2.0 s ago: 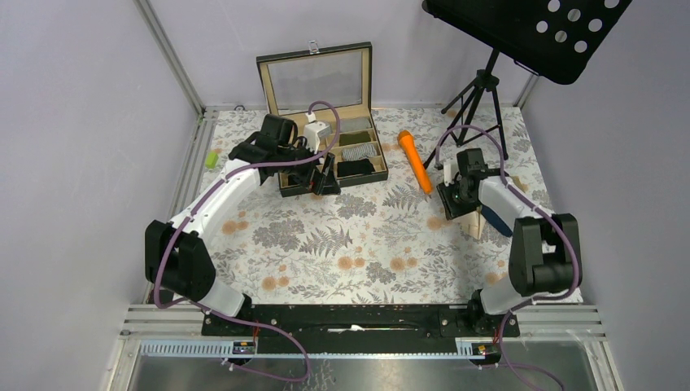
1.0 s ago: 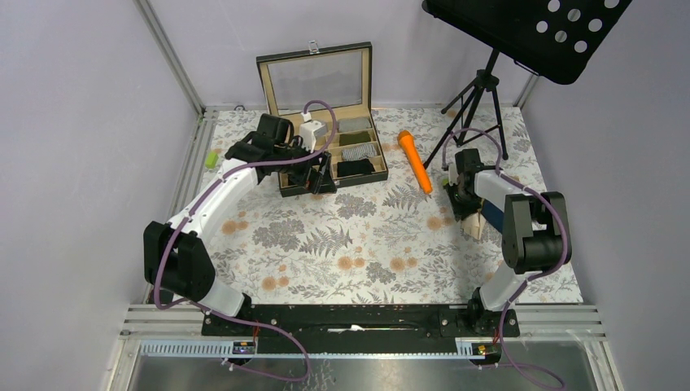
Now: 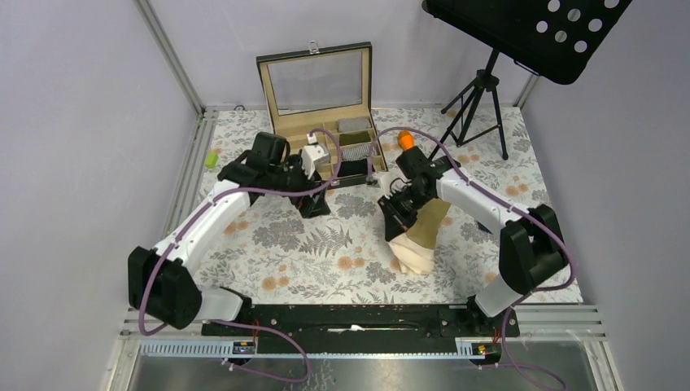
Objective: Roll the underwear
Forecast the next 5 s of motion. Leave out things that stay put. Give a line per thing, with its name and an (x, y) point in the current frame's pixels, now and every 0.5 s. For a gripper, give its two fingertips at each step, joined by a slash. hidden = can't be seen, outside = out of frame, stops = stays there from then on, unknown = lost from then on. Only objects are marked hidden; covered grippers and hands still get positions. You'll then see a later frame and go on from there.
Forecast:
olive underwear with cream waistband: (418, 234) (402, 239) (399, 242) (394, 245) (393, 246) (393, 245) (393, 244) (392, 244) (392, 243) (376, 223) (352, 216)
robot's left gripper: (317, 189)/(330, 211) (325, 204)/(328, 237) (370, 219)/(362, 247) (400, 232)/(391, 249) (397, 233)/(388, 256) (403, 234)/(397, 253) (398, 233)/(389, 253) (405, 235)/(399, 251) (403, 240)/(403, 241) (360, 183)/(360, 184) (317, 191)/(318, 192)
robot's right gripper: (386, 239)/(386, 239) (369, 242)/(369, 242) (383, 251)/(383, 251) (399, 261)/(399, 261) (403, 254)/(403, 254) (401, 252)/(401, 252) (403, 249)/(403, 249) (403, 249)/(403, 249) (402, 247)/(403, 246) (402, 239)/(407, 232) (379, 248)/(381, 243)

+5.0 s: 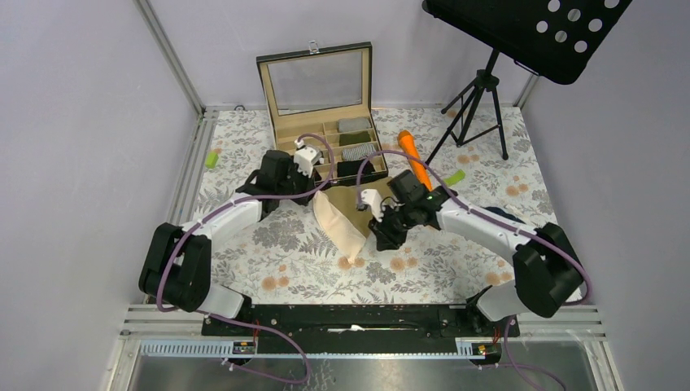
olive underwear with cream waistband: (350, 216) (347, 214) (343, 212) (343, 214) (350, 224) (357, 233) (359, 238) (357, 239) (357, 239) (355, 237) (353, 229)
robot's left gripper: (317, 192)/(317, 192) (299, 198)/(300, 198) (298, 205)/(299, 205) (296, 209)/(297, 209) (294, 222)/(294, 222) (310, 223)/(310, 223) (323, 205)/(323, 205) (321, 205)/(321, 204) (321, 204)/(321, 204) (321, 203)/(321, 203) (311, 197)/(311, 197)
robot's right gripper: (377, 249)/(379, 243) (353, 267)/(353, 255) (344, 268)/(343, 257) (346, 253)/(346, 253) (360, 241)/(360, 241) (392, 219)/(392, 219) (400, 203)/(406, 201) (377, 198)/(383, 196) (367, 198)/(375, 193) (371, 199)/(372, 199) (401, 175)/(401, 175)

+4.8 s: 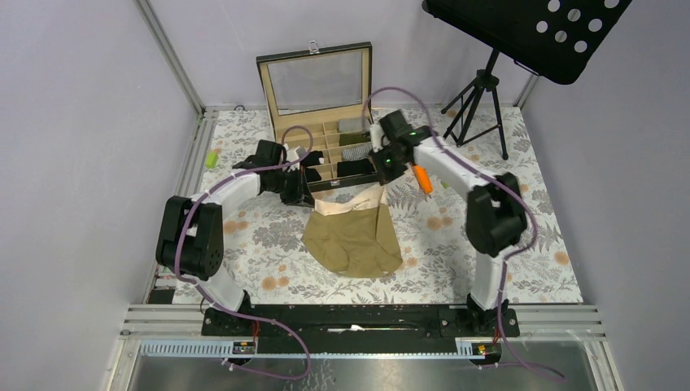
olive underwear with cream waistband: (353, 234) (353, 218) (353, 254) (353, 246) (354, 241) (358, 255) (360, 262) stops
robot's left gripper: (315, 204)/(316, 204) (304, 193)/(305, 193) (303, 235)/(303, 235) (310, 213)/(310, 214) (302, 236)/(302, 236) (312, 219)/(314, 219) (301, 196)/(307, 195) (325, 214)/(330, 214) (325, 213)/(329, 214) (321, 208)/(326, 209) (334, 213)/(338, 214)
robot's right gripper: (382, 183)/(382, 183) (408, 193)/(408, 193) (407, 234)/(407, 234) (402, 214)/(402, 214) (415, 236)/(415, 236) (408, 223)/(408, 223) (413, 190)/(423, 189) (410, 228)/(412, 228) (415, 222)/(416, 222) (413, 202)/(414, 202) (409, 233)/(409, 233)

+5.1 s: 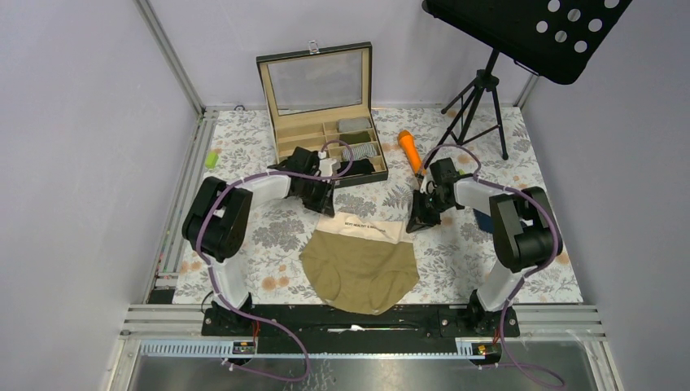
olive underwear with cream waistband: (360, 262) (362, 250) (363, 244) stops
robot's left gripper: (329, 213)/(333, 214) (314, 205)/(320, 206) (298, 190)/(313, 191) (302, 210)/(314, 209) (308, 203)/(314, 201) (308, 202)/(315, 200) (312, 205)/(317, 204) (316, 207)/(316, 207) stops
robot's right gripper: (408, 230)/(408, 230) (407, 203)/(408, 203) (404, 174)/(411, 171) (413, 210)/(420, 207) (413, 212)/(421, 207) (412, 211)/(419, 207) (411, 211)/(418, 206) (405, 212)/(412, 207) (339, 246)/(338, 239) (300, 259)/(297, 248) (305, 261)/(303, 250)

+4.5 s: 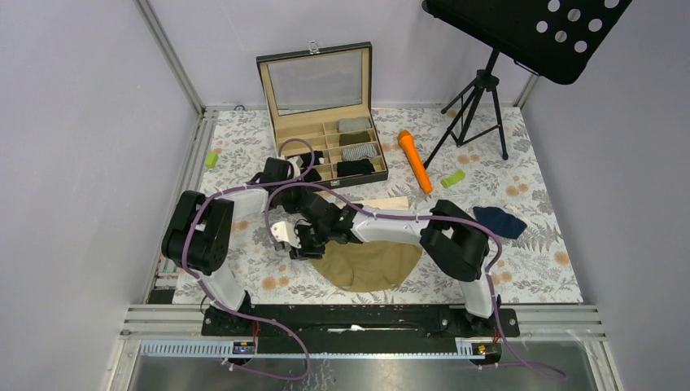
robot's left gripper: (314, 209)/(314, 209) (312, 210)/(313, 210) (312, 210)/(312, 210) (299, 196)/(299, 196) (331, 189)/(331, 189) (354, 194)/(355, 194) (359, 195)/(359, 195) (360, 185)/(360, 185) (357, 191)/(358, 191) (362, 194)/(362, 194) (361, 185)/(361, 185)
robot's right gripper: (300, 259)/(297, 247) (305, 260)/(303, 250) (301, 253)/(301, 253) (279, 249)/(279, 249) (322, 237)/(322, 237) (367, 245)/(367, 245) (381, 247)/(381, 247) (380, 244)/(380, 244) (380, 244)/(380, 244) (389, 244)/(389, 244) (390, 240)/(390, 240)

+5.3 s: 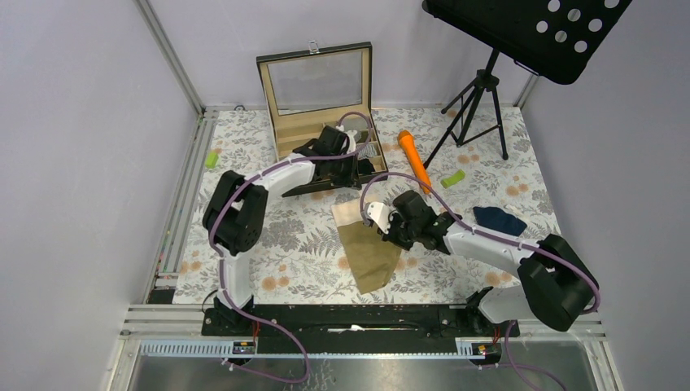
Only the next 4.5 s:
olive underwear with cream waistband: (367, 243) (372, 239) (374, 237) (377, 237) (380, 237) (369, 242) (351, 249) (341, 253) stops
robot's left gripper: (359, 186)/(359, 186) (366, 174)/(374, 175) (354, 204)/(361, 206) (360, 220)/(366, 223) (359, 225)/(364, 229) (378, 244)/(382, 250) (325, 257)/(324, 268) (325, 228)/(332, 238) (327, 242)/(332, 250) (323, 215)/(331, 226)
robot's right gripper: (391, 238)/(391, 238) (400, 235)/(404, 227) (389, 223)/(393, 219) (397, 229)/(399, 228) (400, 222)/(406, 220) (426, 196)/(433, 195) (425, 191)/(433, 190) (385, 206)/(385, 206) (358, 216)/(358, 216) (367, 216)/(367, 216)

